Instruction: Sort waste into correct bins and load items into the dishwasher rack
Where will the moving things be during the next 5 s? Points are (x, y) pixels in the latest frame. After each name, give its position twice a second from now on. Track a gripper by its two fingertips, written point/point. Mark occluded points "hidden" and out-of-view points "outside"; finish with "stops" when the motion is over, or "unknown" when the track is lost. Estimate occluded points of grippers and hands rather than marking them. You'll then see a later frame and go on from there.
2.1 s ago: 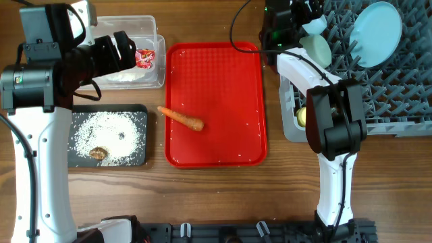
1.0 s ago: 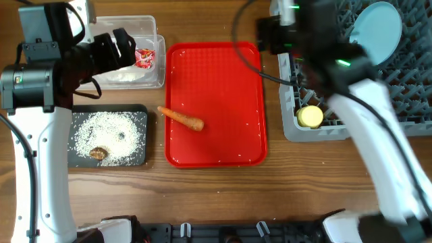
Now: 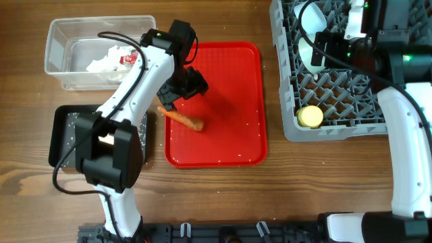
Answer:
orange carrot: (182, 119) (181, 120) (180, 122) (180, 124) (138, 115) (111, 125) (111, 138) stops
robot's left gripper: (177, 108)/(200, 95) (172, 123)/(190, 107) (176, 125)/(183, 119) (175, 123)/(180, 120) (149, 109)/(154, 104) (96, 125)/(99, 118) (106, 143)/(109, 135) (103, 148)/(108, 131) (72, 124)/(87, 92) (69, 126)/(85, 92) (69, 126)/(85, 92)
robot's right gripper: (314, 47)/(354, 48) (309, 51)/(347, 53) (309, 51)/(347, 52) (309, 51)/(347, 52) (309, 51)/(347, 52) (309, 51)/(347, 52) (309, 54)/(347, 55) (309, 54)/(347, 55) (309, 44)/(348, 43) (354, 20)/(413, 15) (343, 49)/(396, 44)

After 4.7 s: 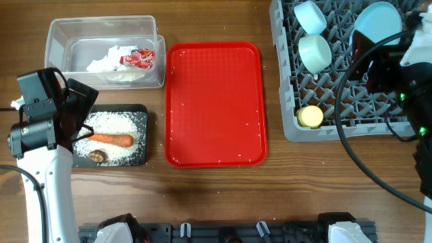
robot's left gripper: (69, 126)/(85, 92) (69, 126)/(85, 92) (69, 126)/(85, 92) (69, 126)/(85, 92) (69, 126)/(85, 92) (69, 126)/(85, 92) (70, 128)/(87, 94) (88, 109)/(112, 88) (101, 132)/(128, 120) (103, 132)/(135, 125) (103, 132)/(135, 125)
robot's right gripper: (353, 34)/(412, 29) (337, 46)/(388, 41) (320, 87)/(363, 83) (307, 119)/(343, 118) (306, 124)/(342, 122) stops

